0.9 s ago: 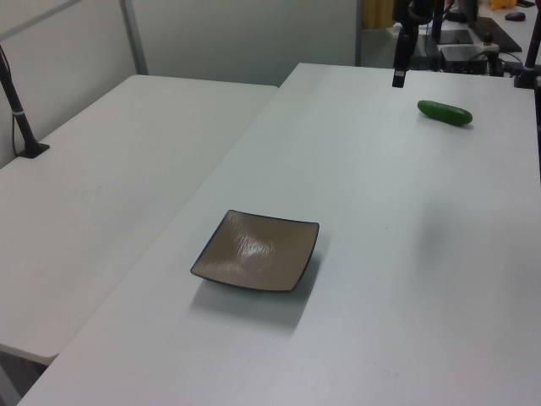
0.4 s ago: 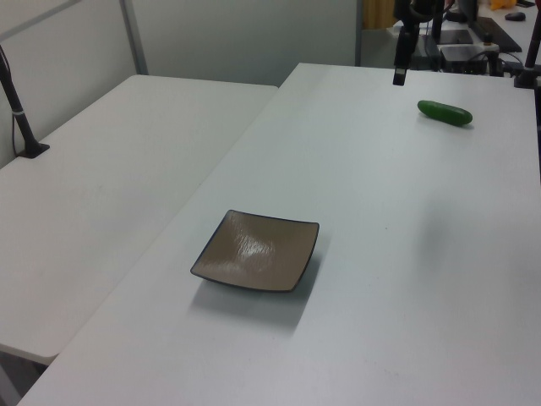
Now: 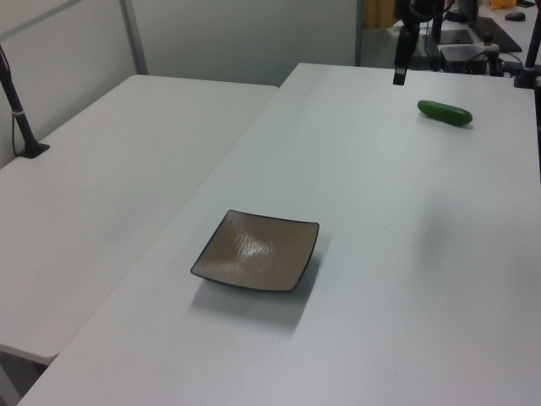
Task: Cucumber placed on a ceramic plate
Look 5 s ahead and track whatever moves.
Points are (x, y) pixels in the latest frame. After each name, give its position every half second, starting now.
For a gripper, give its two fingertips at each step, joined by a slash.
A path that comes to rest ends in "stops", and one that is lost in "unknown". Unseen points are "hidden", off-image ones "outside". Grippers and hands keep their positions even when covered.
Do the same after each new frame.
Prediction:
green cucumber: (445, 113) (445, 113) (445, 113) (445, 113) (445, 113) (445, 113) (445, 112) (446, 111) (444, 105) (436, 86) (424, 61)
gripper: (404, 70)/(398, 86) (407, 66)/(404, 81) (427, 49)/(423, 64) (443, 43)/(433, 59) (455, 57)/(441, 73) (465, 87)/(450, 102) (458, 100)/(442, 113) (453, 109)/(443, 117) (451, 110)/(444, 116) (440, 87)/(434, 93) (427, 57)/(423, 63)

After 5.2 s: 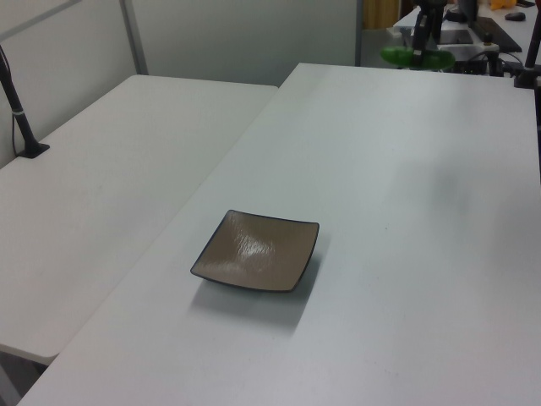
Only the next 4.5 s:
green cucumber: (418, 58) (383, 84) (317, 130) (277, 180) (255, 225) (247, 237) (250, 245) (250, 249) stops
gripper: (417, 61)/(415, 67) (386, 87)/(385, 93) (315, 129)/(311, 135) (278, 182)/(274, 190) (255, 229)/(251, 237) (246, 232)/(240, 241) (248, 207)/(236, 223) (298, 143)/(286, 157) (396, 79)/(386, 93) (440, 58)/(428, 72)

